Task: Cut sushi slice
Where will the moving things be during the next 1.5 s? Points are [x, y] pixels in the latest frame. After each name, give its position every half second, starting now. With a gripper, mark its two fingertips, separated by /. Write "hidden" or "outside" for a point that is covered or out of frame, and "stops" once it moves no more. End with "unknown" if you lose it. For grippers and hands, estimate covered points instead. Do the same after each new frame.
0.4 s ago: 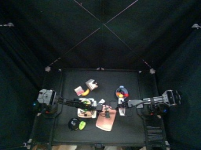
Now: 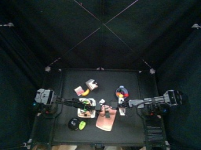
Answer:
left gripper: [102, 111]/[102, 111] [103, 112]/[102, 114] [103, 111]/[103, 115] [104, 111]/[103, 116]

